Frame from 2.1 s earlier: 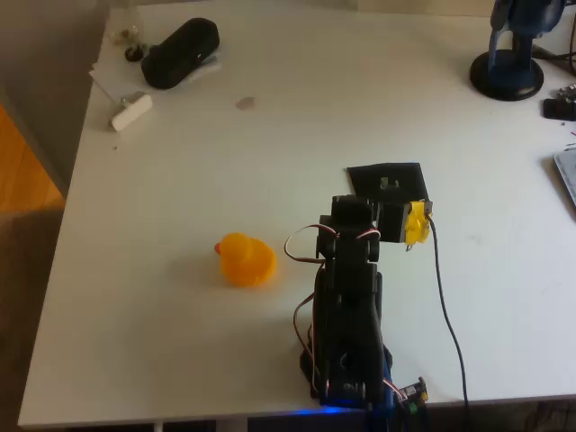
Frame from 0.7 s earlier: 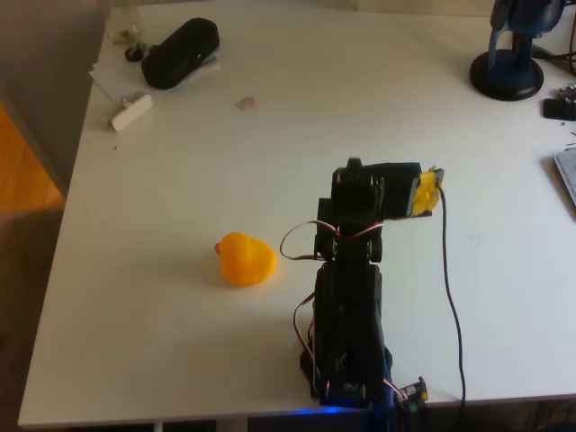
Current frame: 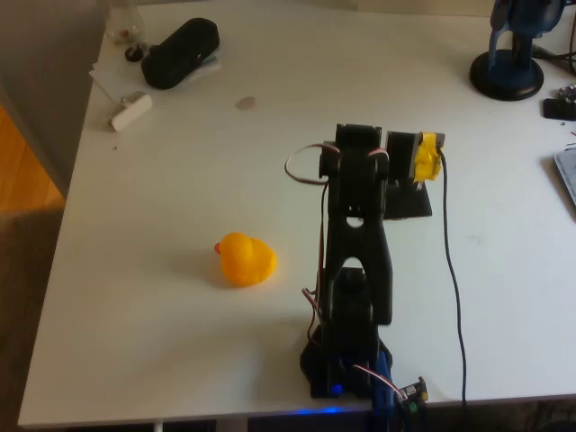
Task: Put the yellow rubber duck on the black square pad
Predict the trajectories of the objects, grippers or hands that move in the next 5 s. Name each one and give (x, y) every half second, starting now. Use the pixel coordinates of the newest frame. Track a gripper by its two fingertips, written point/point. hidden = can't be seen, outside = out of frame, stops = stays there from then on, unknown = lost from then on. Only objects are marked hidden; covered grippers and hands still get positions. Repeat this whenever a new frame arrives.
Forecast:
yellow rubber duck: (246, 259) (246, 259) (246, 259) (246, 259) (246, 259) (246, 260) (248, 260) (250, 261) (255, 262) (253, 257) (255, 230)
gripper: (355, 149)/(355, 147) (317, 151)/(316, 150) (268, 225)/(266, 224) (271, 240)/(236, 229) (262, 241)/(227, 232) (265, 249)/(230, 240) (256, 257)/(221, 252) (256, 257)/(222, 252) (256, 258)/(238, 255) (256, 257)/(239, 255) (241, 236)/(224, 233)

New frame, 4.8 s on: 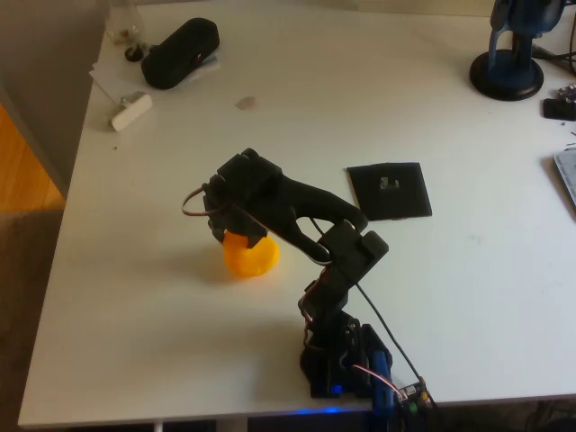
yellow rubber duck: (248, 249) (265, 200) (318, 191) (371, 182) (424, 174) (404, 175) (393, 178) (396, 179) (397, 177) stops
gripper: (245, 243)/(228, 240) (268, 192)/(254, 184) (357, 155)/(348, 141) (417, 171)/(412, 156) (421, 165)/(417, 151) (386, 161)/(382, 146) (392, 172)/(389, 159) (394, 169)/(391, 156) (394, 169)/(389, 149) (393, 155)/(386, 126) (363, 146)/(363, 115)

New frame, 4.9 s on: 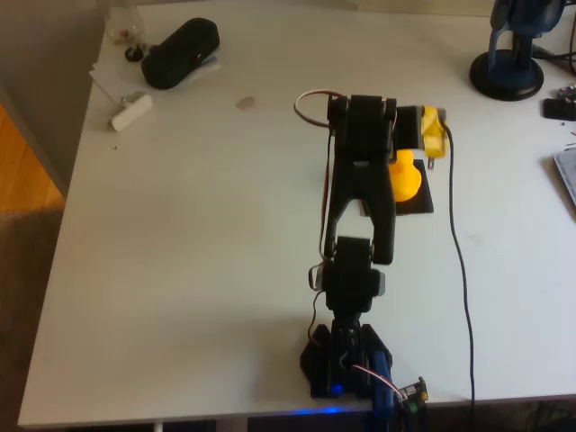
gripper: (364, 150)/(360, 117) (361, 152)/(361, 151) (356, 197)/(356, 197) (338, 205)/(338, 205) (328, 202)/(328, 201) stops

